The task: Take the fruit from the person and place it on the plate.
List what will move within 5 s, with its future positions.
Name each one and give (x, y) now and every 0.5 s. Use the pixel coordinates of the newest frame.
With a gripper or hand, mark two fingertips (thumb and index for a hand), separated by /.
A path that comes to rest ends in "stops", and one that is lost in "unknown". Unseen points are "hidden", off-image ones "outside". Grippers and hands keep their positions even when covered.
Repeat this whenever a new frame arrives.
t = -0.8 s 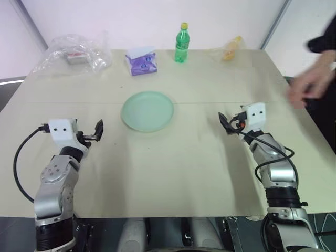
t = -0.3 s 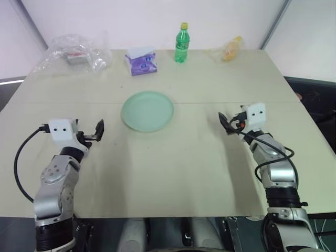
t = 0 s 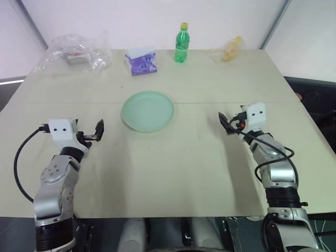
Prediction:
yellow banana: hidden hidden hidden hidden (132, 58) (134, 57) (131, 55) (132, 56) (141, 72) (150, 88) (150, 97)
left gripper: (77, 120)/(102, 119) (77, 119)/(102, 118) (76, 120)/(102, 120) (76, 120)/(102, 120) (76, 119)/(102, 120) (87, 104)/(111, 107) (109, 79)/(127, 84) (123, 64)/(138, 69) (126, 66)/(140, 75) (129, 69)/(143, 81) (116, 62)/(135, 79)
right gripper: (219, 112)/(241, 106) (219, 112)/(241, 106) (219, 112)/(241, 106) (211, 109)/(230, 99) (203, 106)/(219, 92) (197, 105)/(212, 91) (195, 108)/(210, 95) (193, 109)/(209, 97) stops
person's hand: outside outside outside outside (140, 25)/(146, 30) (142, 25)/(148, 30) (142, 25)/(148, 30) (156, 29)/(161, 35) (226, 64)/(228, 66) (296, 99)/(295, 97) (319, 111)/(317, 107)

